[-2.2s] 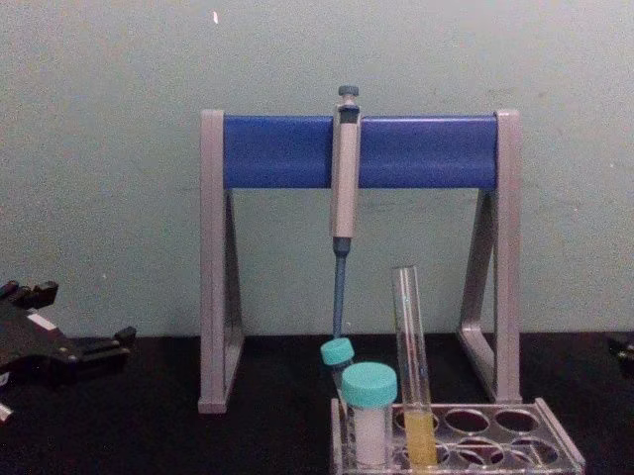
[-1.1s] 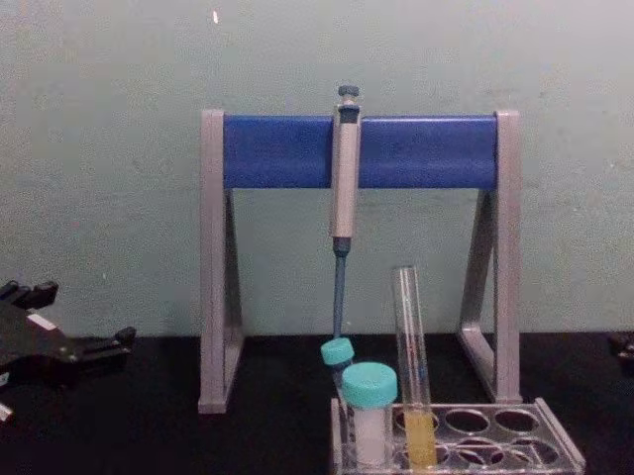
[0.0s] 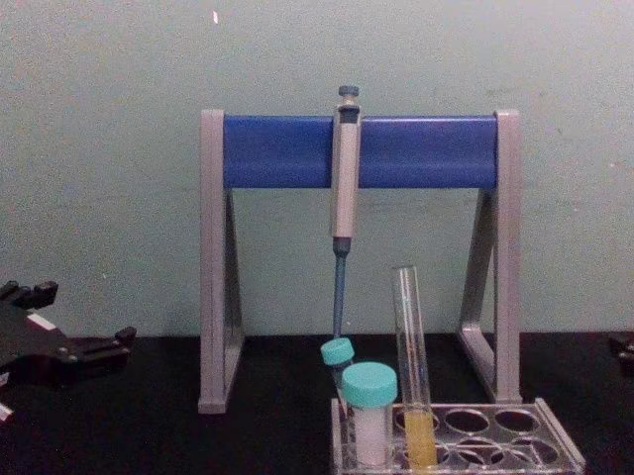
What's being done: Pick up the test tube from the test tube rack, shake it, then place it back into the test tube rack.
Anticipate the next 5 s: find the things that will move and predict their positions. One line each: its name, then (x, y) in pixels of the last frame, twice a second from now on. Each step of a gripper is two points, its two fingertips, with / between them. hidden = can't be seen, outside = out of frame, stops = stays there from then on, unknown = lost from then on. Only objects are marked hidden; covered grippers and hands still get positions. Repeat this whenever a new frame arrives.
robot's right gripper: (616, 340)/outside (615, 341)/outside (598, 360)/outside (513, 377)/(592, 333) (427, 353)/(503, 313) (380, 333)/(451, 304) (364, 342)/(433, 314) (361, 346)/(430, 318) (368, 342)/(421, 320) (388, 334)/(408, 326) (390, 333)/(407, 326)

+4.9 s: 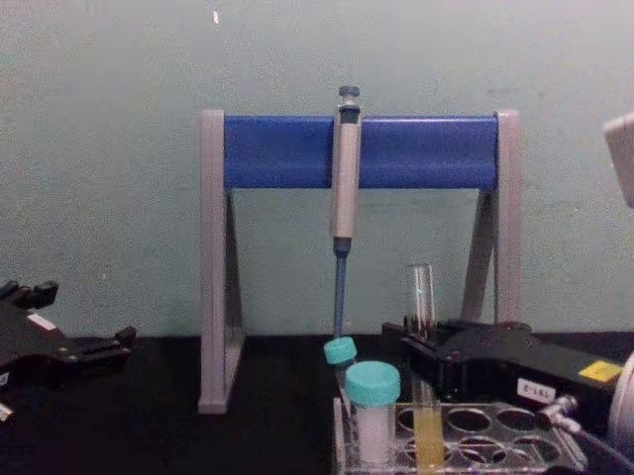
glass test tube with yellow liquid: (426, 376) (423, 372) (428, 349) (437, 313) (462, 246) (518, 259) (491, 259) (463, 259) (457, 258) (483, 266) (510, 288)
robot's right gripper: (390, 333)/(407, 326) (386, 326)/(403, 319) (390, 320)/(407, 312) (400, 255)/(418, 247) (431, 187)/(448, 181) (483, 196)/(501, 190) (479, 235)/(496, 227) (409, 216)/(426, 210) (430, 196)/(447, 191) (459, 200)/(476, 194) (495, 220)/(514, 214)

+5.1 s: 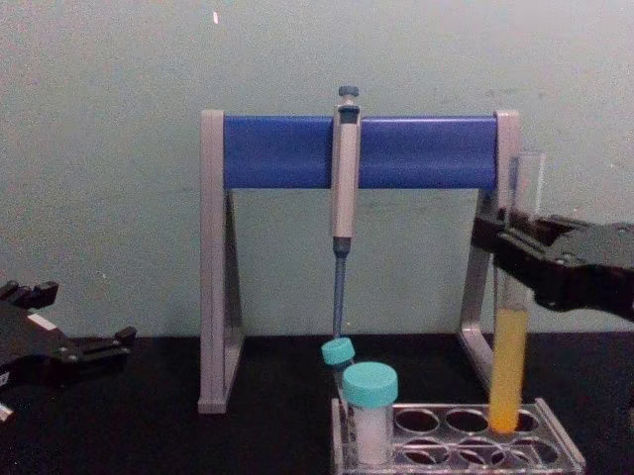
glass test tube with yellow liquid: (515, 293) (446, 277) (453, 250) (483, 255) (493, 281) (431, 271) (444, 257) (458, 244) (468, 246) (472, 271) (457, 295)
robot's right gripper: (484, 225)/(502, 218) (405, 213)/(423, 206) (428, 188)/(445, 183) (458, 188)/(476, 182) (460, 225)/(477, 217) (392, 199)/(410, 192) (430, 176)/(448, 171) (439, 173)/(457, 169) (439, 182)/(457, 177) (439, 203)/(455, 197) (424, 224)/(439, 218)

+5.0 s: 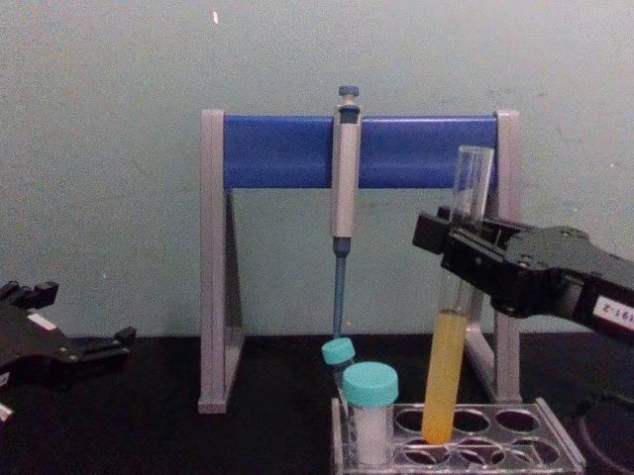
glass test tube with yellow liquid: (457, 295) (448, 321) (441, 350) (432, 374) (424, 376) (416, 378) stops
robot's right gripper: (424, 224)/(439, 218) (416, 250)/(432, 243) (408, 287)/(424, 280) (399, 329)/(415, 322) (397, 335)/(413, 328) (387, 339)/(418, 324) (372, 345)/(432, 318) (370, 339)/(435, 309) (405, 230)/(477, 201) (524, 228)/(612, 207) (569, 365)/outside

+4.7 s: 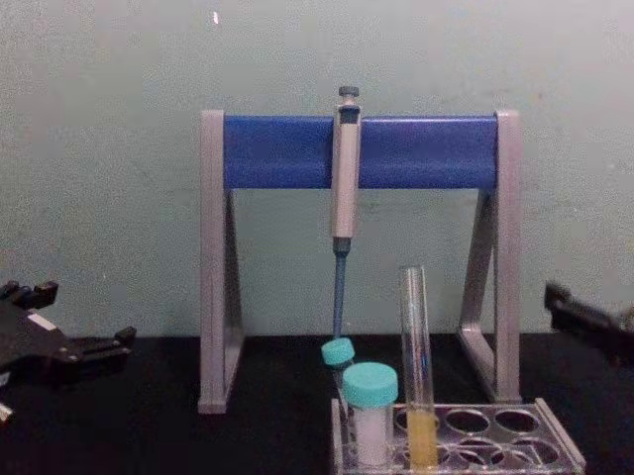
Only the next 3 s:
robot's right gripper: (552, 286)/outside (574, 396)/outside (575, 433)/outside stops

